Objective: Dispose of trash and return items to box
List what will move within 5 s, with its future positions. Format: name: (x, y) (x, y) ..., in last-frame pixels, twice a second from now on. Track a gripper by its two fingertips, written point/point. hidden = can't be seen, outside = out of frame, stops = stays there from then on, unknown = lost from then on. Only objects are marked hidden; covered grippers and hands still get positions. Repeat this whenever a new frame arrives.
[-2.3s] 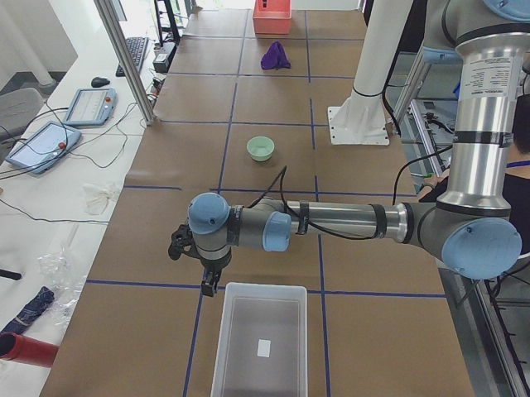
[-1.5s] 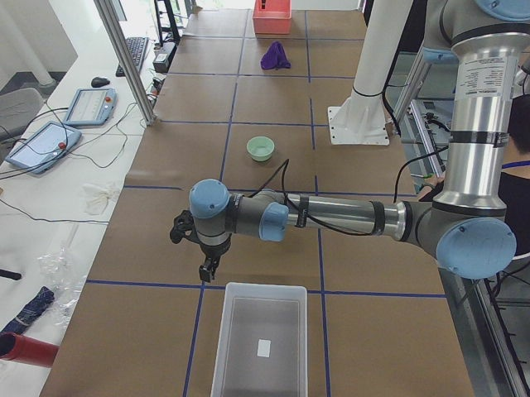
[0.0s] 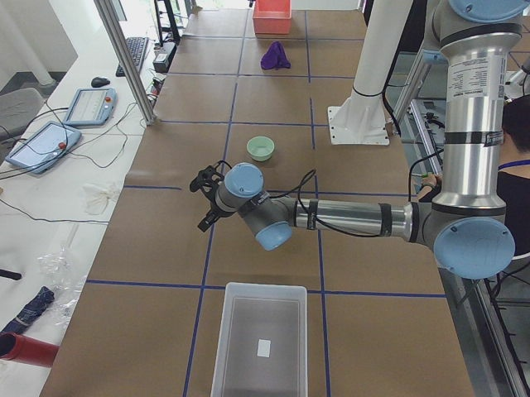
yellow cup: hidden (271, 224) (271, 224) (271, 224) (267, 226) (262, 228) (258, 232) (263, 260) (269, 288) (272, 308) (274, 322)
robot's left gripper: (204, 225)/(223, 206) (233, 233)/(244, 213) (250, 235)/(257, 217) (258, 234)/(265, 218) (260, 227)/(261, 226) (264, 218)/(264, 218) (250, 234)/(250, 234) (247, 282)/(247, 282) (259, 311)/(260, 310) (273, 307)/(274, 306) (276, 309)/(279, 306)
robot's right gripper: (251, 9)/(249, 3) (250, 13)/(247, 6) (253, 17)/(249, 10) stops

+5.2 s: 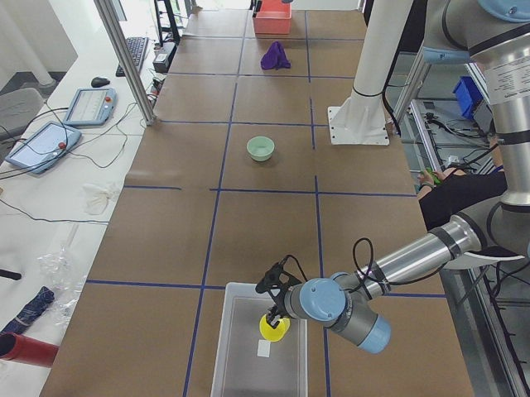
yellow cup: (274, 327) (269, 339) (270, 347) (276, 352) (282, 357) (284, 358) (283, 357) (280, 355) (277, 353) (274, 351) (272, 349)
purple cloth: (276, 57) (276, 57) (276, 57) (276, 57) (276, 57) (276, 55) (275, 31) (275, 21) (276, 18) stops
robot's left gripper: (272, 309)/(279, 301) (244, 290)/(264, 268) (220, 271)/(241, 249) (216, 263)/(238, 242) (216, 263)/(238, 242) (216, 262)/(238, 241) (217, 258)/(237, 237) (211, 241)/(229, 219) (202, 229)/(219, 208) (209, 205)/(222, 184) (239, 169)/(244, 149)
robot's right gripper: (254, 19)/(251, 12) (254, 23)/(251, 17) (271, 33)/(268, 27) (278, 48)/(274, 41) (275, 52)/(274, 48) (276, 48)/(276, 48) (274, 20)/(273, 20) outside outside outside outside

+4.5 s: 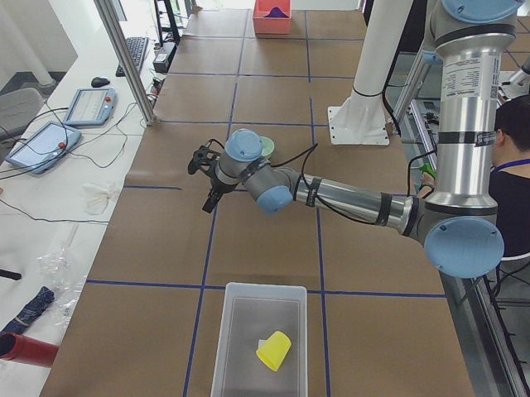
light green bowl: (260, 148) (260, 148) (260, 148) (260, 148) (260, 145) (255, 138) (248, 184) (242, 230) (244, 268) (259, 294) (265, 310)
robot's left gripper: (208, 207)/(221, 185) (238, 170)/(243, 150) (257, 163)/(255, 148) (264, 164)/(261, 153) (264, 158)/(264, 157) (253, 143)/(253, 143) (228, 156)/(228, 155) (216, 217)/(217, 217) (231, 287)/(232, 287) (250, 313)/(250, 313) (251, 321)/(255, 316)

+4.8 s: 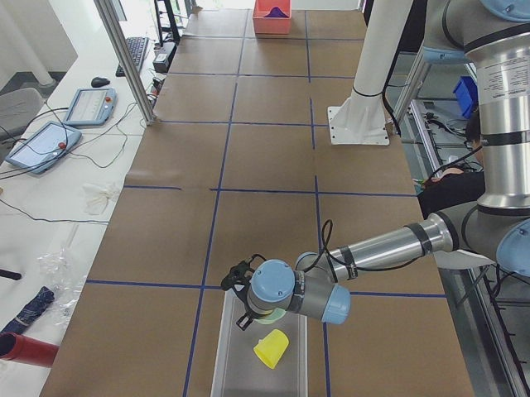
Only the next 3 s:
yellow cup: (272, 348) (270, 362) (266, 372) (261, 376) (257, 379) stops
robot's left gripper: (252, 316)/(253, 314) (245, 323)/(257, 309) (224, 290)/(242, 265) (224, 284)/(236, 257) (248, 297)/(253, 267) stops
robot's right gripper: outside outside (263, 1)/outside (263, 7)/outside stops

